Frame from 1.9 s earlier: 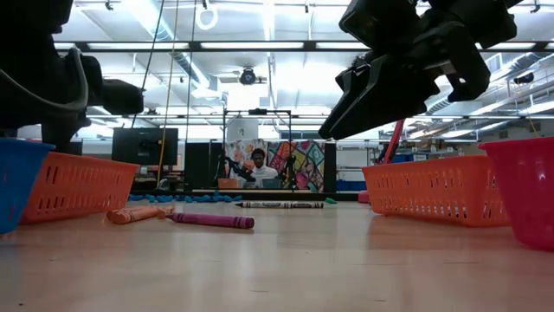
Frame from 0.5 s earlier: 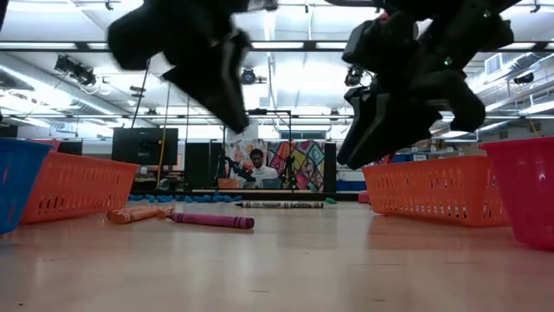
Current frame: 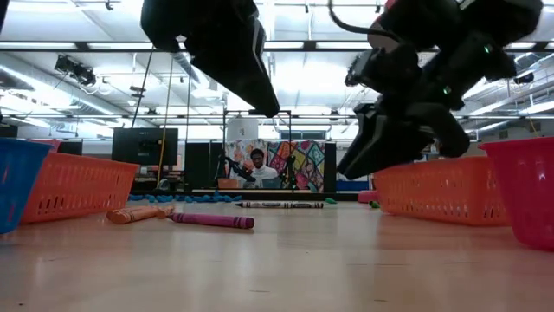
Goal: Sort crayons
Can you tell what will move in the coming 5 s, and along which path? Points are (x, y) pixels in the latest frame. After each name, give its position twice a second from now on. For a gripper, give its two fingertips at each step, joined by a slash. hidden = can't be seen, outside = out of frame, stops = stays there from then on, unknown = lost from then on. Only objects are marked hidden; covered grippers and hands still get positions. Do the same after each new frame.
purple crayon: (211, 220) (211, 220) (211, 220) (211, 220) (211, 220) (211, 220) (204, 220) (199, 220) (192, 212) (177, 171) (142, 134)
robot's left gripper: (277, 110)/(275, 113) (305, 104)/(308, 103) (318, 74)/(321, 69) (298, 98)/(300, 97) (292, 153)/(292, 152) (267, 208)/(262, 208) (220, 221)/(207, 224) (198, 223)/(194, 224) (192, 215)/(190, 216) (177, 171)/(175, 171) (138, 131)/(135, 131)
robot's right gripper: (343, 176)/(337, 171) (330, 119)/(328, 117) (329, 93)/(328, 92) (325, 85)/(323, 87) (326, 89)/(324, 90) (326, 92)/(325, 93) stops

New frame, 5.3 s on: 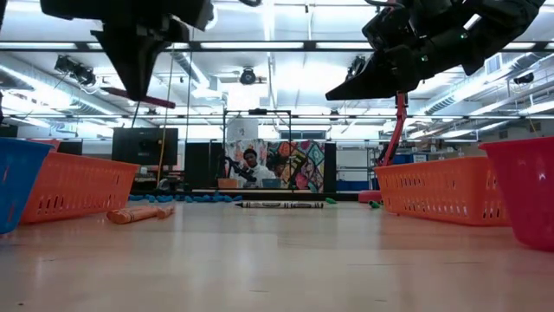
purple crayon: (138, 97) (115, 90) (98, 80) hidden hidden hidden hidden hidden hidden hidden hidden
robot's left gripper: (139, 99)/(137, 100) (117, 92)/(114, 93) (103, 83)/(98, 83) (42, 140)/(36, 141) (46, 164)/(39, 166) (71, 159)/(44, 166) (135, 124)/(116, 133) (163, 131)/(147, 140) (184, 138)/(171, 147) (221, 129)/(214, 138) (248, 126)/(244, 133)
robot's right gripper: (328, 95)/(326, 96) (335, 95)/(333, 95) (344, 58)/(342, 66) (345, 54)/(343, 65) (344, 51)/(342, 62) (344, 51)/(342, 62) (344, 51)/(342, 62) (345, 55)/(343, 66) (342, 70)/(341, 80) (336, 64)/(335, 75) (321, 80)/(326, 90)

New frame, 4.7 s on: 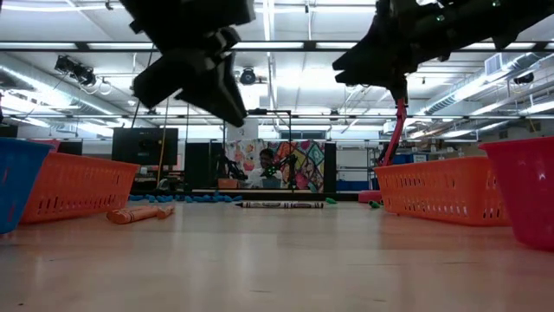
black crayon: (271, 205) (271, 205) (271, 205) (271, 205) (271, 205) (271, 205) (271, 205) (271, 205) (270, 205) (275, 197) (306, 171)
robot's left gripper: (245, 116)/(241, 124) (242, 132)/(239, 139) (259, 128)/(258, 134) (264, 141)/(264, 145) (250, 155)/(251, 158) (258, 172)/(259, 173) (264, 193)/(265, 196) (260, 208)/(261, 212) (257, 213)/(257, 215) (262, 208)/(262, 209) (298, 180)/(298, 180)
robot's right gripper: (332, 68)/(335, 78) (316, 88)/(321, 97) (321, 85)/(323, 92) (322, 102)/(322, 108) (326, 112)/(324, 115) (326, 117)/(325, 118) (327, 121)/(326, 122) (328, 121)/(326, 123) (328, 121)/(326, 123) (328, 122)/(326, 123) (349, 119)/(353, 116)

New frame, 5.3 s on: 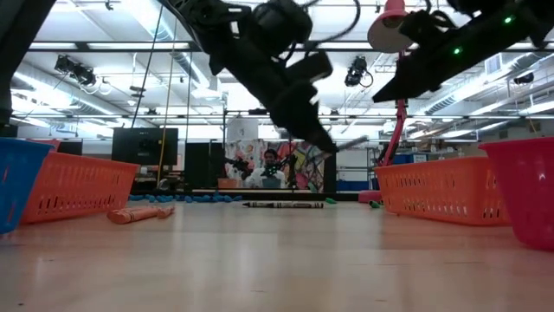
black crayon: (337, 150) (403, 106) (430, 120) hidden hidden hidden hidden hidden hidden hidden hidden
robot's left gripper: (335, 152)/(336, 152) (401, 107)/(402, 107) (431, 123)/(432, 127) (429, 137)/(429, 143) (425, 134)/(428, 148) (374, 95)/(378, 108) (298, 126)/(300, 130) (279, 139)/(280, 144) (251, 154)/(250, 158) (273, 177)/(275, 178) (304, 197)/(307, 200)
robot's right gripper: (372, 100)/(377, 98) (388, 87)/(393, 88) (389, 86)/(394, 87) (389, 85)/(394, 87) (388, 86)/(393, 87) (383, 74)/(388, 76) outside outside/(366, 4) (364, 21)/(367, 26) (389, 14)/(391, 19) (386, 15)/(388, 20)

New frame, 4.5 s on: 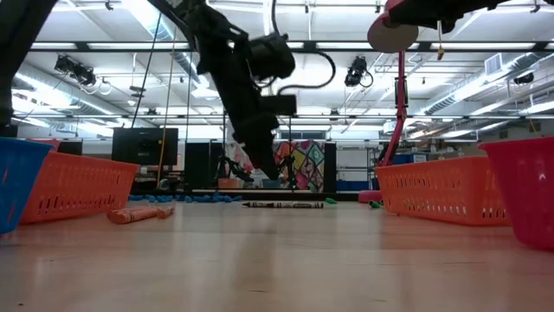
black crayon: (292, 205) (292, 205) (293, 205) (293, 205) (293, 194) (296, 176) (360, 126) (409, 109) (442, 129) hidden hidden
robot's left gripper: (273, 177)/(275, 178) (304, 197)/(307, 200) (306, 209)/(308, 212) (307, 211)/(307, 211) (303, 196)/(303, 196) (305, 177)/(305, 177) (365, 123)/(366, 123) (424, 82)/(426, 82) (460, 113)/(462, 115) (454, 143)/(457, 150) (422, 112)/(426, 122)

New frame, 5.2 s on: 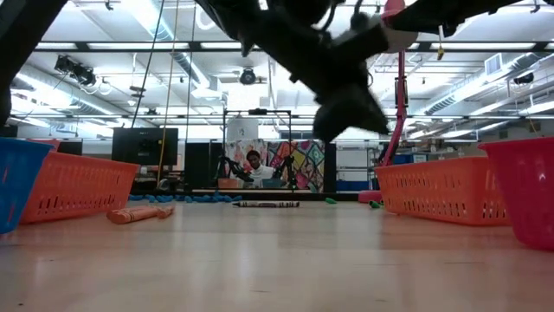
black crayon: (262, 205) (262, 205) (262, 205) (262, 205) (258, 205) (253, 205) (247, 205) (258, 203) (290, 192) (373, 148) (419, 147)
robot's left gripper: (388, 123)/(389, 132) (304, 184)/(301, 189) (281, 195)/(279, 198) (275, 197)/(274, 199) (275, 205)/(273, 208) (258, 208)/(255, 211) (249, 211)/(248, 212) (264, 211)/(263, 212) (297, 193)/(296, 195) (375, 128)/(375, 132) (436, 143)/(434, 148)

